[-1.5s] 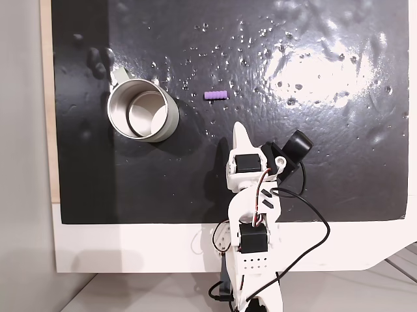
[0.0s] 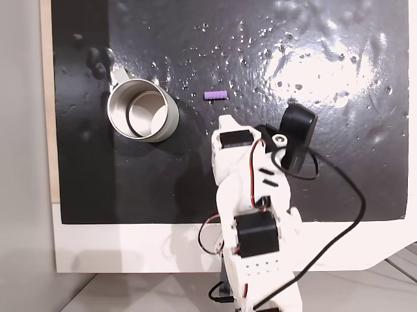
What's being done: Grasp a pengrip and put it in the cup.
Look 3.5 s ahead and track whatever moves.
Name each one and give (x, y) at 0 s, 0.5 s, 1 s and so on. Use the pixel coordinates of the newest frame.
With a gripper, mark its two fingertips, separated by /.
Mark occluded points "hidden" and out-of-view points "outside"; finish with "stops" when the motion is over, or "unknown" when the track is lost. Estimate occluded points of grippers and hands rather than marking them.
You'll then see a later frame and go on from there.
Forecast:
gripper: (225, 115)/(225, 115) (221, 101)/(226, 75) (222, 98)/(226, 71) (222, 102)/(225, 78) (222, 104)/(223, 90) (219, 105)/(219, 104) (223, 75)/(223, 74) (152, 95)/(152, 94)

